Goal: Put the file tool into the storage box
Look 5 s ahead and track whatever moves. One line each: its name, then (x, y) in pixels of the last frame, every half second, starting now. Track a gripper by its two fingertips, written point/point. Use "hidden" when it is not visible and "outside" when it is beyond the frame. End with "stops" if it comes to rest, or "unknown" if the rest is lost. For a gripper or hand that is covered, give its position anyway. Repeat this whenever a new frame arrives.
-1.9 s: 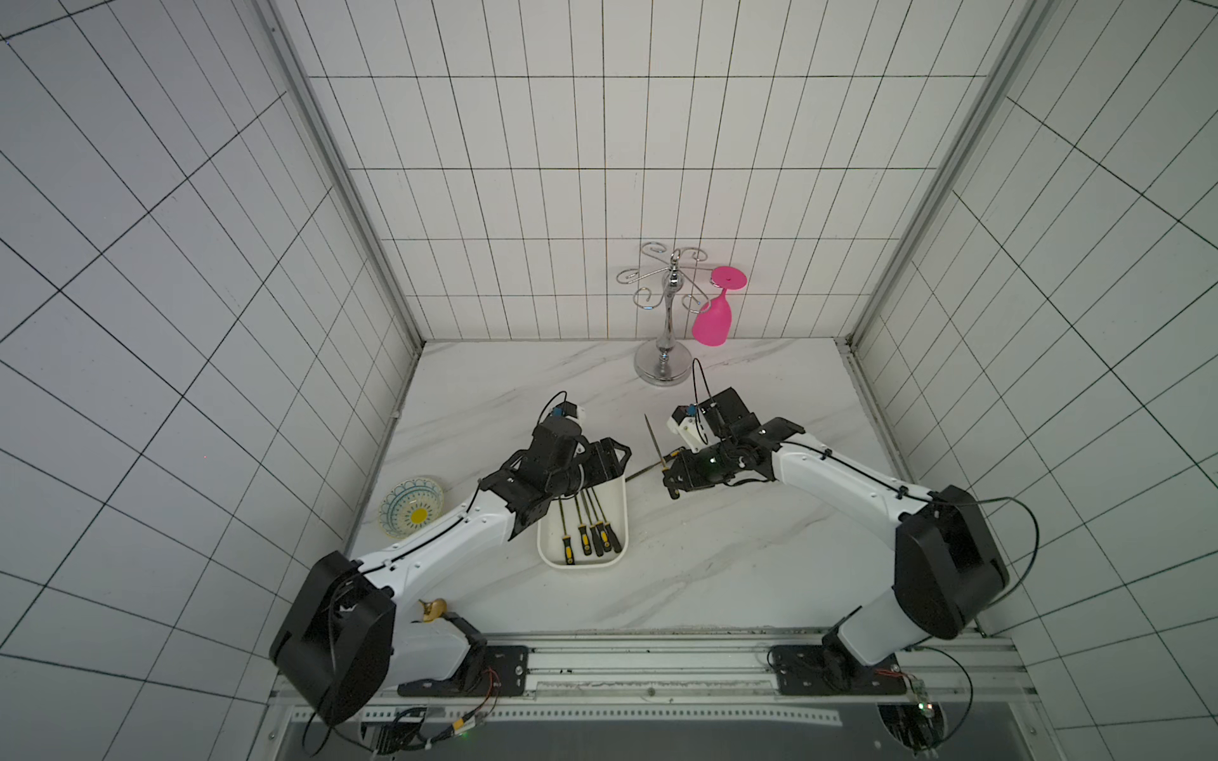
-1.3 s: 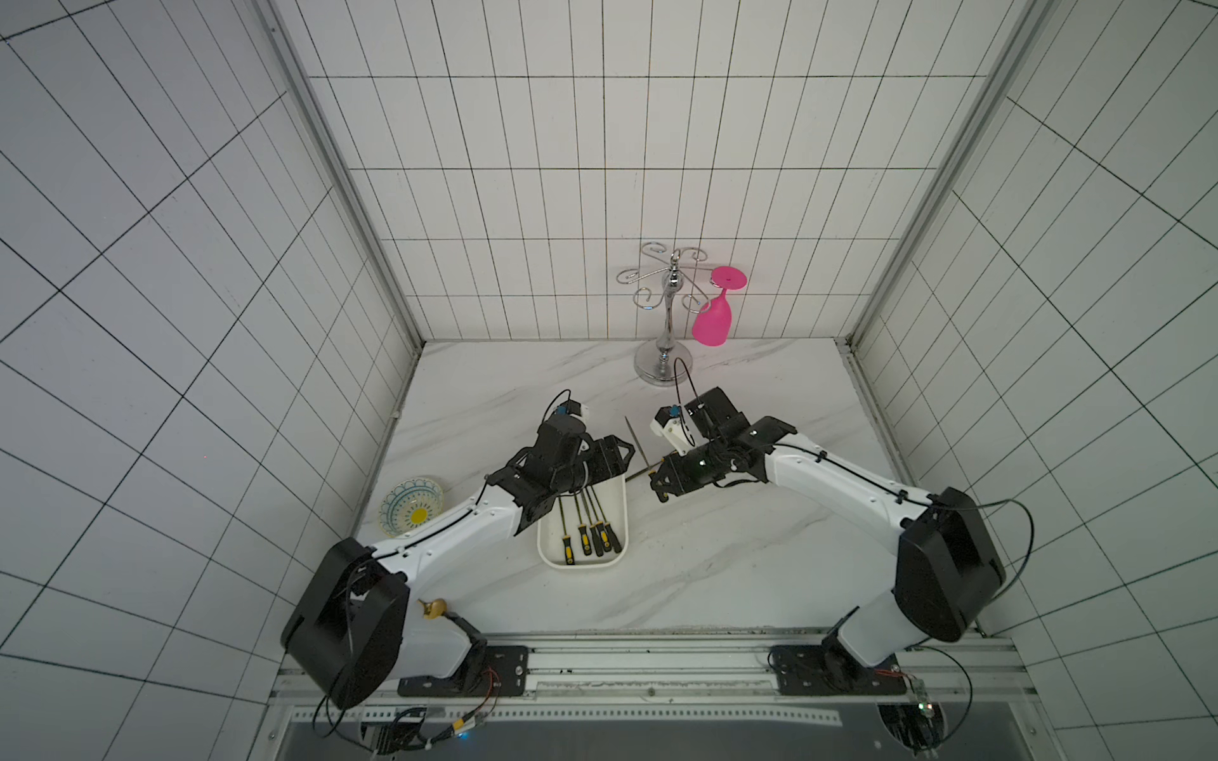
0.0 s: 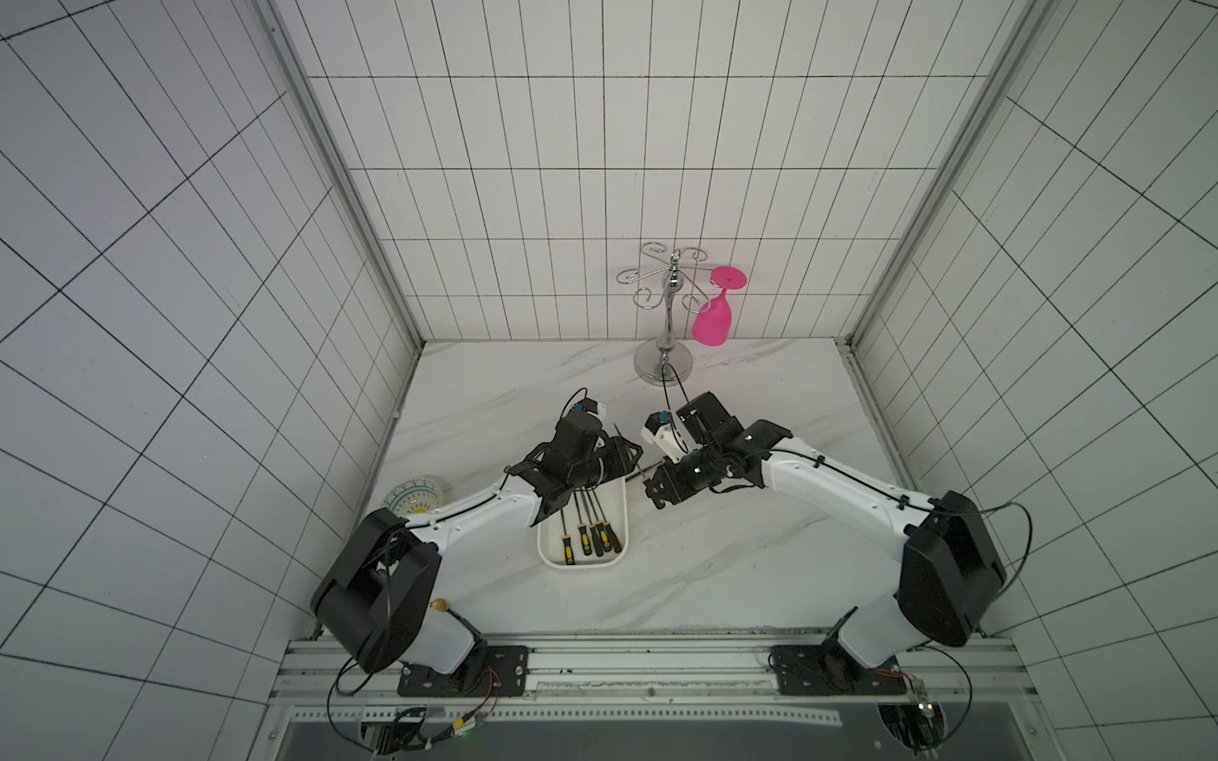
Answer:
file with black and yellow handle: (638, 466) (624, 469) (587, 500) (570, 520) stops
robot's left gripper: (623, 454)/(637, 449) (647, 443)/(648, 443) (605, 456)/(606, 456) (555, 514)/(573, 510) (560, 492)/(587, 488) stops
robot's right gripper: (647, 494)/(650, 492) (650, 489)/(654, 487) (644, 491)/(663, 481) (647, 490)/(667, 481) (652, 444)/(663, 440) (675, 445)/(678, 445) (680, 478)/(690, 476) (657, 469)/(678, 463) (662, 448)/(673, 446) (654, 455)/(655, 455) (655, 470)/(656, 470)

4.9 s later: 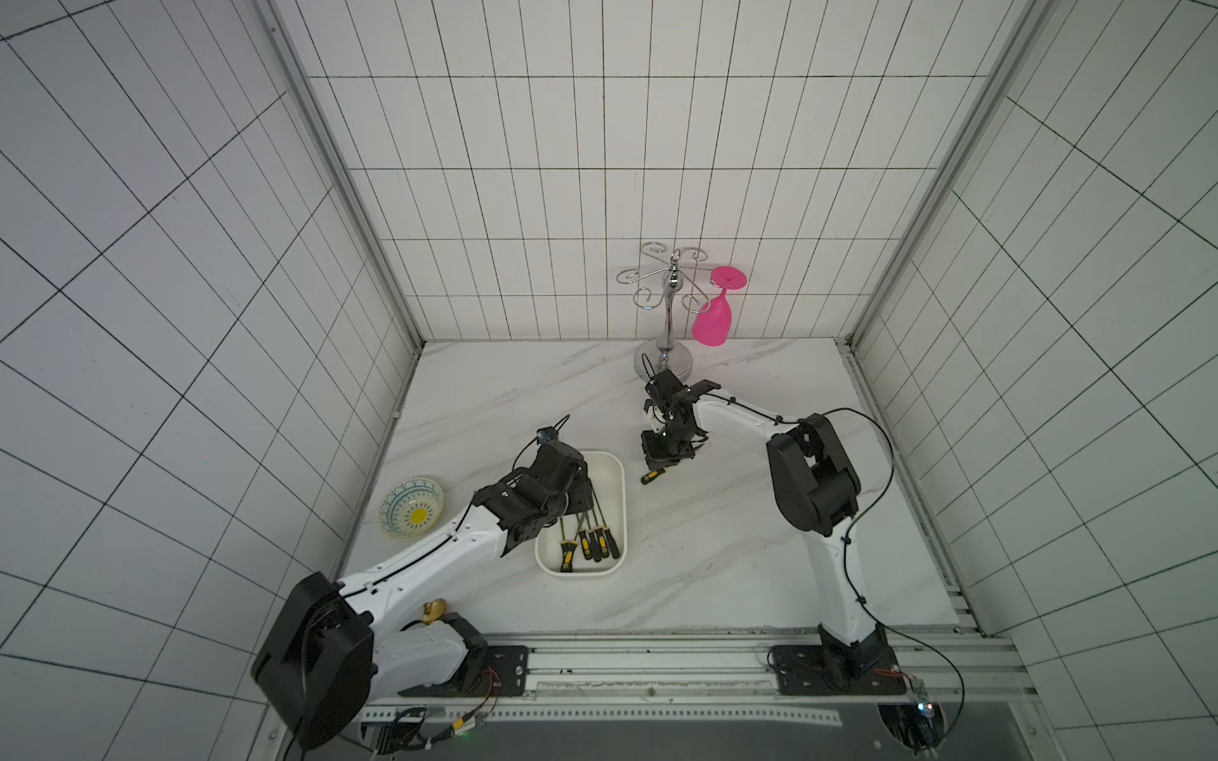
file with black and yellow handle: (672, 460) (664, 468) (662, 474) (664, 477) (664, 474) (664, 474) (666, 474) (649, 459) (628, 466) (624, 460) (595, 489)
robot's left gripper: (563, 490)/(590, 485) (564, 490)/(590, 484) (564, 490)/(590, 485) (564, 490)/(590, 484) (565, 489)/(591, 483) (566, 491)/(592, 485) (568, 481)/(595, 475) (586, 464)/(613, 455) (600, 460)/(626, 451) (632, 441)/(633, 441) (598, 462)/(599, 462)
robot's right gripper: (652, 467)/(652, 467) (665, 458)/(673, 456) (681, 458)/(695, 456) (683, 474)/(695, 472) (674, 478)/(690, 475) (672, 488)/(688, 484) (676, 498)/(681, 495) (658, 488)/(663, 486) (639, 494)/(644, 492) (633, 487)/(637, 485) (624, 487)/(645, 476)

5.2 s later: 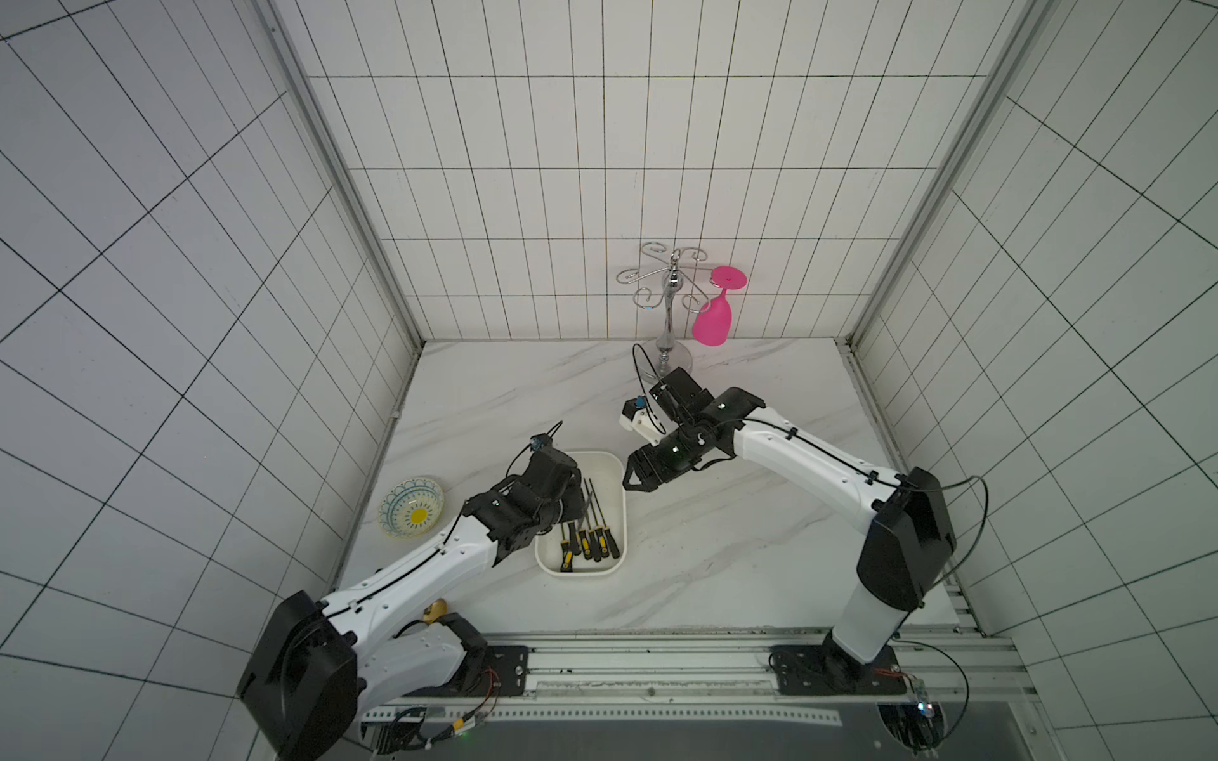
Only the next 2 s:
robot's left gripper: (573, 495)/(574, 494) (540, 495)/(587, 486) (436, 465)/(483, 443) (410, 465)/(449, 438) (445, 438)/(489, 422)
robot's right gripper: (625, 486)/(646, 476) (635, 468)/(672, 456) (783, 427)/(833, 435) (803, 435)/(851, 443) (804, 444)/(851, 454)

